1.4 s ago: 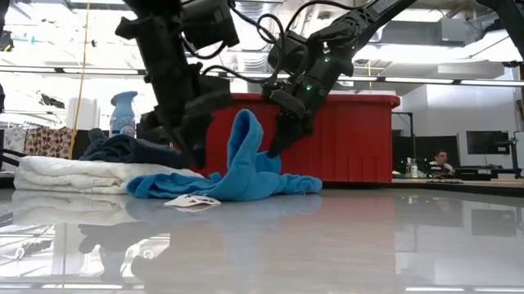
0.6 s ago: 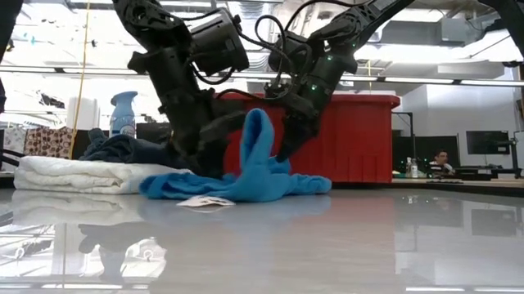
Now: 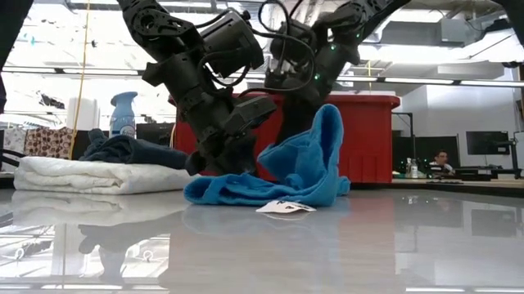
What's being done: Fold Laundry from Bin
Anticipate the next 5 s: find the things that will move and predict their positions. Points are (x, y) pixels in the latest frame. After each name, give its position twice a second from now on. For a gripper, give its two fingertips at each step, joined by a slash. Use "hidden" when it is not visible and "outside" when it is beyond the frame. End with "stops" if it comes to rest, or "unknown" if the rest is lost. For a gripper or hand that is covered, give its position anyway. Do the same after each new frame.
blue pants with white tag: (283, 171) (280, 171) (276, 171) stops
robot's left gripper: (252, 199)/(252, 199) (250, 200)/(250, 200) (253, 199)/(253, 199) (254, 199)/(254, 199) (256, 192)/(256, 192) (257, 187)/(257, 187) stops
robot's right gripper: (276, 147)/(276, 147) (245, 156)/(245, 156) (254, 165)/(254, 165) (256, 169)/(258, 169) (256, 159)/(260, 163) (291, 160)/(293, 162) (300, 174)/(306, 176) (301, 174)/(307, 176) (306, 183)/(312, 183) stops

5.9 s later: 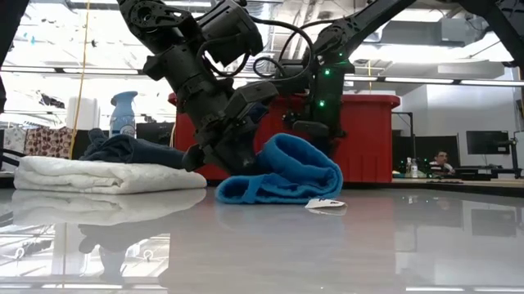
blue pants with white tag: (287, 176) (290, 176) (296, 176) (303, 175) (303, 175) (300, 176) (286, 175) (283, 175) (283, 175) (285, 176) (287, 177)
robot's left gripper: (261, 184)/(261, 184) (262, 184)/(262, 184) (265, 181)/(265, 181) (280, 169)/(280, 169) (280, 168)/(280, 168) (271, 174)/(271, 174) (230, 168)/(230, 168) (202, 104)/(202, 104) (198, 128)/(198, 128) (205, 174)/(205, 174) (214, 168)/(214, 168)
robot's right gripper: (319, 176)/(320, 176) (323, 178)/(323, 178) (317, 157)/(321, 158) (325, 79)/(329, 86) (320, 81)/(322, 91) (304, 148)/(315, 150) (300, 147)/(311, 148) (301, 146)/(312, 148) (282, 125)/(290, 129) (282, 129)/(293, 131) (278, 126)/(288, 127)

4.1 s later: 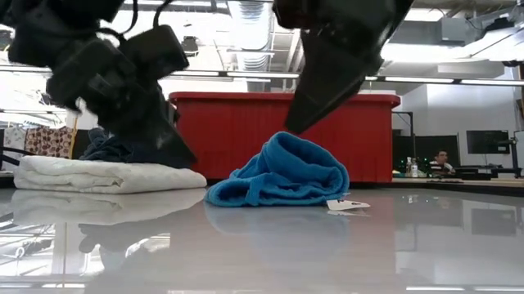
blue pants with white tag: (283, 176) (285, 176) (288, 177) (290, 177) (291, 177) (292, 179) (292, 181) (292, 181) (292, 181) (273, 169) (265, 169)
robot's left gripper: (198, 148)/(198, 148) (208, 172)/(208, 172) (217, 171)/(217, 171) (230, 180)/(230, 180) (234, 180)/(234, 180) (238, 175)/(238, 175) (238, 176)/(238, 176) (238, 176)/(238, 176) (239, 175)/(239, 175) (241, 173)/(241, 173) (245, 172)/(245, 172)
robot's right gripper: (284, 126)/(292, 131) (282, 128)/(293, 131) (278, 126)/(288, 127) (280, 127)/(290, 128) (284, 125)/(293, 126) (285, 125)/(296, 125) (283, 142)/(294, 140) (287, 157)/(298, 150) (293, 156)/(294, 155) (263, 119)/(263, 119) (240, 116)/(240, 116)

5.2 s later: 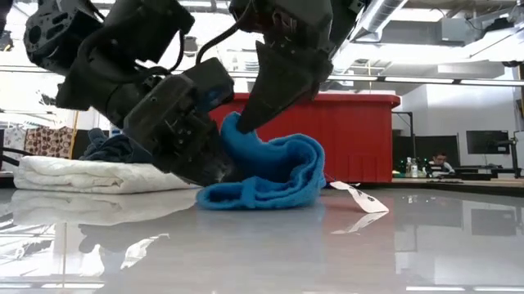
blue pants with white tag: (265, 171) (266, 172) (268, 173) (271, 172) (272, 172) (273, 172) (273, 171) (273, 173) (275, 178) (277, 184) (275, 185)
robot's left gripper: (248, 199)/(248, 199) (251, 144)/(251, 144) (199, 132)/(199, 132) (205, 187)/(205, 187) (219, 168)/(219, 168) (227, 185)/(227, 185) (234, 193)/(234, 193) (235, 193)/(235, 193) (239, 190)/(239, 190) (233, 187)/(233, 187) (245, 155)/(245, 155)
robot's right gripper: (238, 127)/(238, 127) (246, 130)/(246, 130) (249, 132)/(249, 132) (256, 134)/(256, 134) (257, 133)/(257, 133) (258, 132)/(258, 132) (241, 120)/(241, 120) (246, 130)/(246, 130) (251, 181)/(251, 181) (253, 184)/(254, 184) (252, 207)/(253, 205)

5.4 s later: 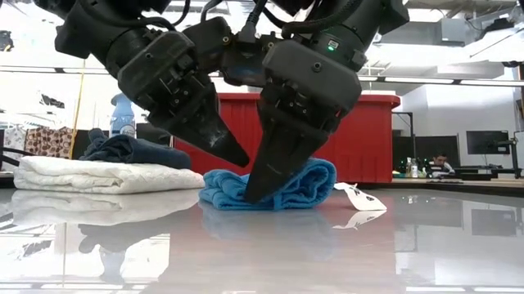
blue pants with white tag: (273, 186) (269, 186) (264, 184) (259, 182) (257, 181) (253, 181) (250, 181) (256, 182) (262, 182) stops
robot's left gripper: (248, 156)/(248, 156) (233, 173)/(233, 173) (210, 199)/(210, 199) (201, 206)/(201, 206) (206, 193)/(206, 193) (217, 129)/(217, 129) (213, 192)/(213, 192) (221, 208)/(221, 208) stops
robot's right gripper: (247, 207)/(251, 205) (239, 196)/(244, 195) (263, 147)/(266, 151) (257, 120)/(259, 121) (272, 167)/(272, 166) (297, 195)/(297, 194) (300, 199)/(299, 198) (303, 122)/(301, 123) (317, 95)/(305, 102) (329, 121)/(288, 111) (322, 215)/(278, 179)

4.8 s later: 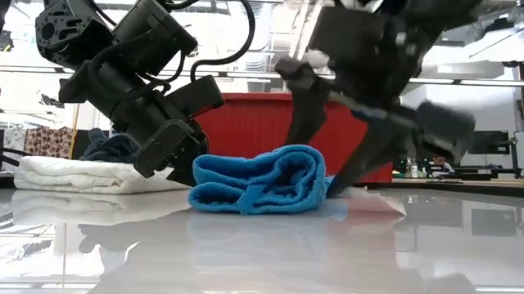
blue pants with white tag: (264, 182) (263, 181) (267, 176) (267, 159) (273, 155) (274, 159) (271, 162) (265, 166) (266, 166) (260, 165) (262, 169)
robot's left gripper: (219, 211)/(219, 211) (223, 208)/(223, 208) (223, 210)/(223, 210) (222, 212)/(222, 212) (220, 213)/(220, 213) (217, 215)/(217, 215) (215, 216)/(215, 216) (219, 195)/(219, 195) (208, 177)/(208, 177) (227, 144)/(227, 144) (230, 145)/(230, 145)
robot's right gripper: (322, 188)/(279, 156) (302, 214)/(273, 182) (304, 205)/(302, 202) (303, 161)/(302, 161) (301, 148)/(301, 149) (287, 143)/(287, 145) (290, 149)/(291, 151) (294, 157)/(296, 159) (288, 160)/(290, 162) (273, 152)/(275, 154) (269, 149)/(281, 160)

